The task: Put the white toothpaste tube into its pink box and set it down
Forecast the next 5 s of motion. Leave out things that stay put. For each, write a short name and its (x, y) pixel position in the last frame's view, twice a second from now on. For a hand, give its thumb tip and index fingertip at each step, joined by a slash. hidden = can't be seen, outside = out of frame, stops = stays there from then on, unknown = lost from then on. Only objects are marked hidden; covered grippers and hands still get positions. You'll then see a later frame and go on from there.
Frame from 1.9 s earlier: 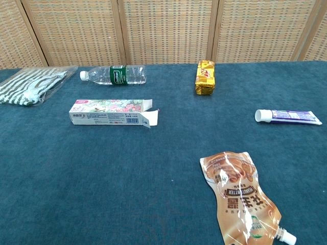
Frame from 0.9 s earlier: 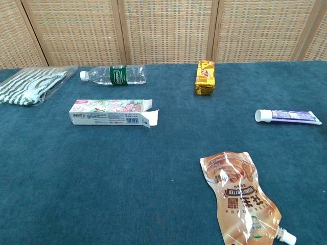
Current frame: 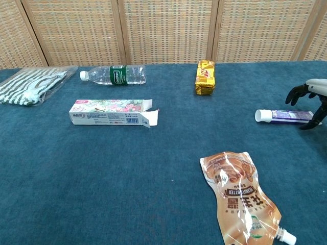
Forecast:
white and purple toothpaste tube: (287, 117) (287, 117) (288, 113) (292, 99) (302, 94) (312, 93) (320, 91) (325, 88) (326, 76) (326, 63) (324, 54)
pink floral toothpaste box: (111, 112) (111, 112) (111, 112) (111, 112) (111, 112) (111, 112) (111, 112) (111, 114) (128, 95) (158, 75) (190, 64)
left robot hand: outside outside outside outside (6, 110)/(33, 58) (61, 120)/(87, 78) (101, 126)/(126, 88) (117, 125)/(133, 99) (135, 107)/(152, 78) (164, 88)/(184, 56) (196, 78)/(218, 48)
right robot hand: (300, 128)/(287, 103) (293, 126)/(282, 107) (293, 119)/(288, 106) (299, 105)/(294, 92) (312, 100)/(306, 85) (324, 99)/(316, 84) (326, 97)/(325, 82) outside outside outside outside

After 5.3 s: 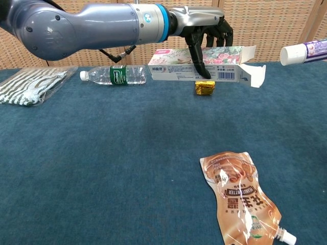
white and purple toothpaste tube: (321, 50) (309, 52) (298, 54) (290, 54) (291, 49) (295, 42) hidden hidden hidden hidden hidden
pink floral toothpaste box: (202, 64) (212, 65) (219, 64) (224, 63) (234, 63) (243, 61) (250, 60) (251, 47) (246, 27) (232, 13) (212, 21)
left robot hand: (209, 78)/(230, 48) (221, 79)/(241, 49) (228, 77)/(246, 47) (234, 76)/(250, 45) (244, 75)/(257, 42) (255, 71)/(262, 38) (264, 63)/(261, 31) (268, 40)/(255, 16) (263, 15)/(244, 4) (245, 0)/(228, 0) (223, 6)/(209, 2)
right robot hand: outside (323, 58)/(315, 40) (312, 59)/(303, 43) (303, 59)/(294, 43) (297, 57)/(288, 42) (306, 53)/(284, 37) (317, 51)/(298, 7) outside outside outside outside

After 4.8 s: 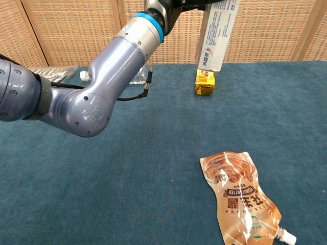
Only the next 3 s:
pink floral toothpaste box: (222, 14) (198, 32) (176, 78) (184, 88) (221, 125) stops
left robot hand: (232, 0)/(218, 0) (208, 14)/(196, 6) (176, 72)/(181, 41) (159, 99)/(173, 57) (170, 83)/(185, 31) (104, 69)/(119, 13) (41, 68)/(53, 8)

